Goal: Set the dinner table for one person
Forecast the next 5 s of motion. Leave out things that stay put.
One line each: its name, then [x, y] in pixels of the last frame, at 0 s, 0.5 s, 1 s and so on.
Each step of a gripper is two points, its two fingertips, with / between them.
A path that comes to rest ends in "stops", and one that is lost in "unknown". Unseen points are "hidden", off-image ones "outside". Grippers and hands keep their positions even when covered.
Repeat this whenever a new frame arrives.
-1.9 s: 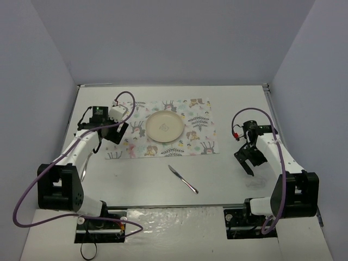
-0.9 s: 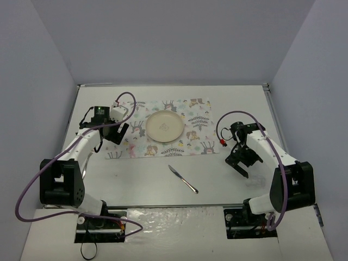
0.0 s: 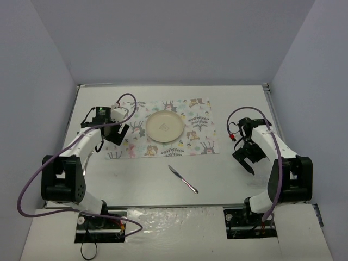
left gripper: [119, 145]/[103, 138] [120, 145]/[103, 138] [119, 143]/[103, 136] [116, 136]/[100, 128] [113, 137]/[97, 128] [113, 137]/[98, 129] [115, 138]/[99, 130] [117, 135]/[103, 127] stops
right gripper: [254, 175]/[269, 160] [261, 177]/[273, 162] [268, 179]/[277, 165] [263, 171]/[270, 158] [250, 165]/[256, 150] [257, 176]/[262, 159] [260, 176]/[266, 160] [254, 175]/[259, 158] [260, 178]/[267, 162] [262, 183]/[269, 169] [264, 178]/[268, 171]

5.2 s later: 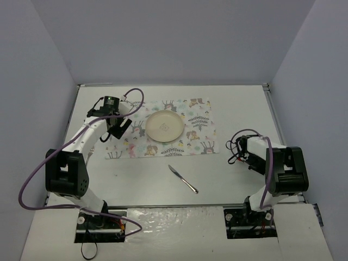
clear plastic cup: [257, 180] hidden [237, 114] [208, 107] [204, 108] stops
right gripper: [265, 175]/[268, 172] [262, 148]/[264, 146] [241, 114]/[245, 111] [211, 106]/[215, 104] [204, 110]/[207, 107] [203, 109]/[208, 105] [201, 107]/[209, 101] [197, 105]/[209, 97] [200, 106]/[212, 98] [205, 106]/[218, 97] [210, 105]/[225, 97]

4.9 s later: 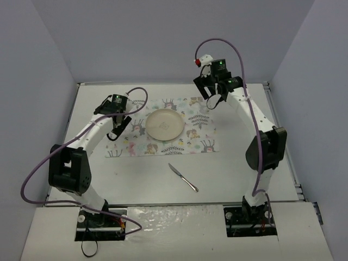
silver fork: hidden [88, 162] [88, 162] [95, 148] [109, 128] [124, 128] [126, 126] [130, 125] stops
left gripper: [118, 136]/[107, 126] [100, 169]/[85, 158] [91, 173]/[79, 165] [94, 158]/[91, 157] [110, 138]/[107, 136] [124, 133]/[121, 132] [127, 130]/[124, 129] [133, 130]/[126, 130] [133, 130]/[116, 130] [106, 134]/[88, 137] [96, 135]/[77, 140]
right gripper: [206, 99]/[222, 92] [224, 125]/[240, 116] [232, 128]/[248, 120] [231, 128]/[247, 120] [232, 132]/[248, 125] [233, 135]/[248, 128] [232, 135]/[248, 128] [231, 137]/[246, 129] [215, 154]/[228, 142] [198, 184]/[204, 168] [189, 187]/[196, 171]

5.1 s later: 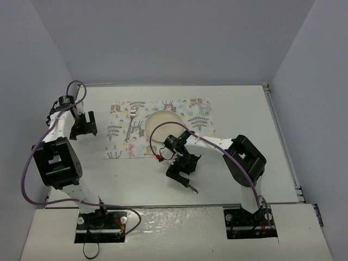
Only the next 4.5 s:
silver table knife: [183, 179] [184, 177] [182, 180] [181, 178] [186, 146] [184, 116] [189, 120] [191, 121] [193, 122] [194, 123]
left gripper: [95, 135]/[76, 140] [90, 137]/[70, 142] [87, 138]/[67, 143] [86, 139]/[66, 144] [86, 139]/[66, 144] [86, 138]/[65, 143] [86, 138]/[66, 143] [87, 139]/[66, 143] [87, 138]/[67, 142] [88, 135]/[67, 140]
right gripper: [188, 186]/[195, 171] [186, 184]/[191, 173] [186, 184]/[187, 180] [185, 181]/[187, 178] [189, 151]/[191, 148] [184, 121]/[187, 120] [188, 125]/[191, 124] [190, 125]/[194, 124] [189, 124]/[200, 121] [187, 116]/[206, 111]

